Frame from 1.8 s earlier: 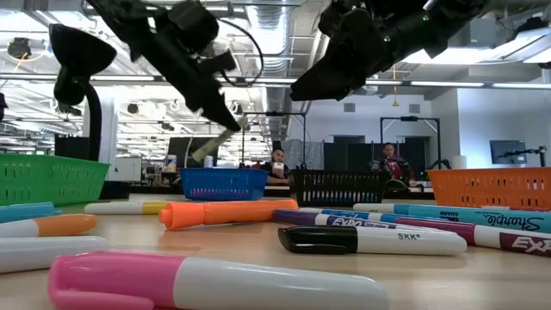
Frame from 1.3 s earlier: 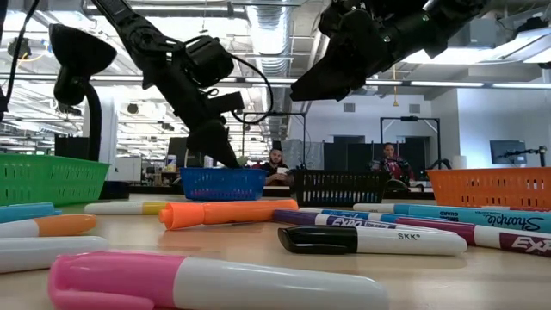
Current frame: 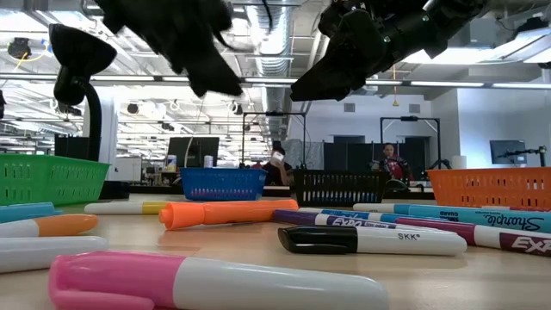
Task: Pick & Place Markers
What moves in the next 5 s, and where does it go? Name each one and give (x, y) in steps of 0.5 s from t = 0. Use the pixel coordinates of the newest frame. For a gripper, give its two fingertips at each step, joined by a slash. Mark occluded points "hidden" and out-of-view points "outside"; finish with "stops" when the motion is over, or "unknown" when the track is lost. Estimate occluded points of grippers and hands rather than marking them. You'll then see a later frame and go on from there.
blue highlighter: (22, 213) (22, 213) (22, 213) (24, 213) (26, 214) hidden hidden (47, 158) (155, 116) (209, 132) (221, 171)
robot's left gripper: (240, 93)/(237, 84) (188, 76)/(179, 57) (94, 114)/(76, 87) (11, 183)/outside (33, 222)/(9, 214) (24, 113)/outside outside (17, 211)/outside (191, 106)/(187, 104) (220, 135)/(220, 136) (232, 172)/(232, 174)

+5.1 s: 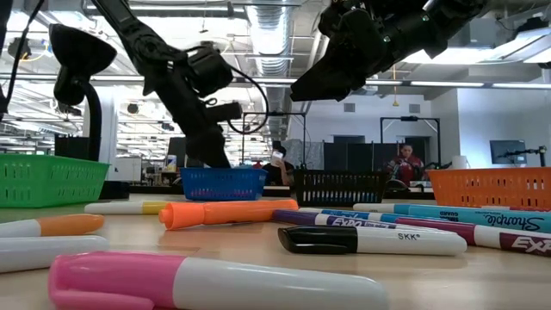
blue Sharpie highlighter: (484, 219) (484, 219) (484, 219) (484, 219) (484, 219) (484, 219) (482, 219) (479, 218) (476, 218) (393, 156) (329, 29)
robot's left gripper: (231, 176)/(231, 178) (234, 175)/(233, 178) (238, 155)/(239, 159) (243, 52)/(242, 43) (220, 82)/(215, 77) (222, 81)/(217, 75) (221, 81)/(217, 75) (213, 97)/(208, 91) (214, 95)/(210, 89) (216, 92)/(212, 85) (230, 65)/(226, 56)
robot's right gripper: (290, 90)/(289, 97) (290, 90)/(289, 97) (290, 90)/(289, 97) (296, 95)/(296, 107) (327, 96)/(321, 112) (378, 98)/(370, 118) (444, 139)/(434, 154) (456, 217)/(442, 219) (436, 238)/(430, 236) (338, 155)/(339, 161) outside

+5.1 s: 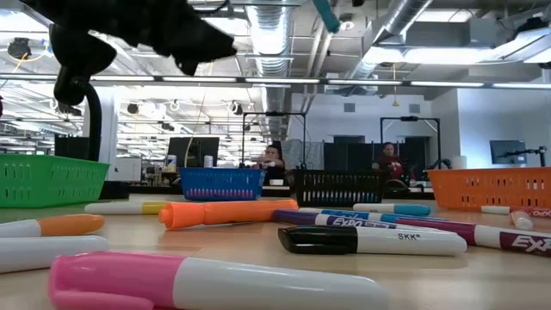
blue Sharpie highlighter: (318, 2) (271, 12) (243, 18) (242, 17) (240, 15) (239, 14) (233, 43) (221, 115) (216, 153) hidden hidden
robot's left gripper: (236, 49)/(232, 40) (241, 29)/(238, 20) (241, 32)/(239, 23) (241, 40)/(240, 32) (243, 30)/(242, 22) (244, 21)/(244, 16) (240, 50)/(240, 47) (216, 125)/(218, 126) (215, 167)/(216, 169) (214, 167)/(216, 170) (219, 158)/(224, 162)
robot's right gripper: outside outside outside outside outside outside outside/(240, 7) (311, 74)/(318, 87) (315, 81)/(322, 94) (312, 87)/(320, 98) (312, 87)/(319, 98)

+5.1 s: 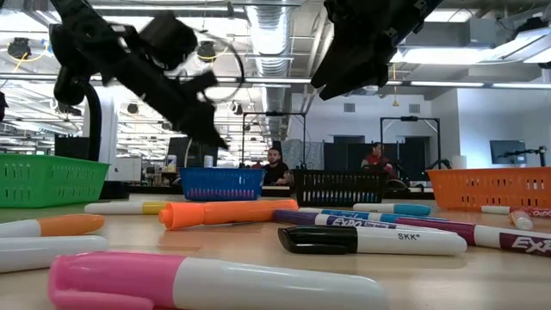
yellow highlighter: hidden hidden hidden hidden hidden hidden hidden hidden (299, 101) (276, 127) (265, 121)
robot's left gripper: (223, 145)/(228, 147) (224, 77)/(221, 69) (209, 121)/(206, 117) (218, 99)/(216, 93) (223, 103)/(223, 97) (223, 103)/(223, 97) (223, 103)/(223, 97) (224, 102)/(223, 96) (224, 102)/(223, 96) (226, 105)/(226, 100) (227, 111)/(227, 106)
robot's right gripper: (312, 87)/(319, 98) (311, 86)/(318, 96) (320, 44)/(322, 66) (414, 75)/(392, 102) outside outside outside outside (265, 105)/(267, 103) (249, 133)/(253, 130) (228, 110)/(232, 108)

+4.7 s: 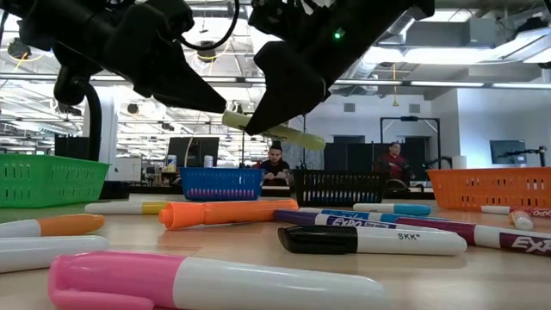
yellow highlighter: (274, 131) (258, 115) (257, 115) (253, 120) (238, 139) (226, 156) hidden hidden hidden hidden hidden
orange highlighter: (228, 213) (228, 213) (228, 213) (228, 213) (228, 213) (228, 213) (228, 213) (228, 213) (251, 213) (243, 181) (259, 89)
purple Expo marker: (362, 225) (362, 225) (362, 225) (362, 225) (362, 225) (362, 225) (362, 225) (362, 225) (368, 226) (406, 232) (441, 237)
robot's left gripper: (224, 109)/(224, 105) (227, 110)/(227, 105) (227, 108)/(227, 105) (228, 108)/(228, 105) (217, 143)/(220, 144) (217, 155)/(220, 155) (212, 157)/(220, 156) (221, 156)/(225, 153) stops
robot's right gripper: (248, 132)/(252, 129) (229, 111)/(233, 109) (228, 110)/(232, 108) (227, 113)/(238, 106) (257, 120)/(271, 104) (256, 122)/(270, 106) (245, 134)/(257, 124) (237, 174)/(237, 169) (209, 242)/(202, 221) (199, 223)/(198, 219) (165, 1)/(169, 6)

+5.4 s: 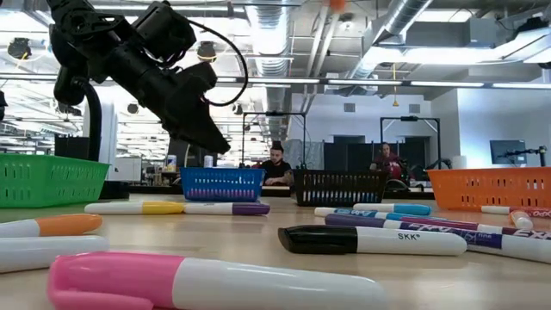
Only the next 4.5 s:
orange highlighter: (336, 2) (273, 41) (241, 31) (240, 37) (236, 68) (227, 105) (216, 133) hidden hidden hidden
robot's left gripper: (225, 151)/(228, 149) (261, 61)/(257, 50) (261, 62)/(259, 51) (261, 61)/(260, 56) (251, 101)/(252, 99) (229, 139)/(232, 140) (211, 160)/(213, 162) (208, 162)/(212, 165) (234, 139)/(236, 138) (234, 132)/(233, 128)
robot's right gripper: outside (251, 1)/(253, 7) outside outside (214, 24)/(228, 36) (247, 55)/(264, 65) (275, 62)/(290, 79) (273, 59)/(289, 77) (277, 73)/(289, 92) (335, 64)/(324, 100)

